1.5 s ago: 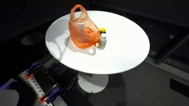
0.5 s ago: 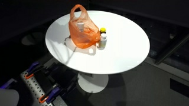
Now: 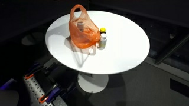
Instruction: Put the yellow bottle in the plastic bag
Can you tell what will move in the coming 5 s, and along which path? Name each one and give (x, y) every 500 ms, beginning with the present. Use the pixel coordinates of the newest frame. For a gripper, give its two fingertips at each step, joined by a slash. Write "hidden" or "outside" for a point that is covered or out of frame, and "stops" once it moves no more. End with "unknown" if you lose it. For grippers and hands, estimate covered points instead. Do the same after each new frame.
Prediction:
gripper: (57, 1)/outside (81, 11)/(74, 2) (82, 13)/(75, 3) (89, 8)/outside (102, 11)/(96, 1) (106, 24)/(102, 14) (108, 28)/(102, 20) (107, 29)/(100, 21) (108, 29)/(100, 22) (107, 32)/(100, 25) (105, 33)/(98, 26)

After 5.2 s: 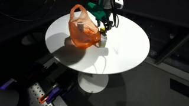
dark bottle with yellow cap: (102, 35) (103, 33) (104, 24) (102, 15) (94, 16) (87, 23) (86, 27) (85, 30) (83, 34) (82, 37) (81, 38)
gripper: (105, 33)/(99, 27) (105, 31)/(101, 28) (108, 21)/(105, 17) (105, 12)/(101, 8) (96, 13)/(92, 9) (89, 21)/(86, 17) (87, 26)/(83, 22) (85, 31)/(81, 26) (84, 35)/(81, 30) (83, 36)/(79, 32) (82, 37)/(78, 33)

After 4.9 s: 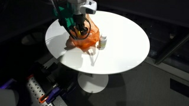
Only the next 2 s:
gripper: (82, 37)/(78, 33) (85, 37)/(78, 29) (90, 34)/(83, 24) (95, 27)/(86, 17) (102, 19)/(92, 10)

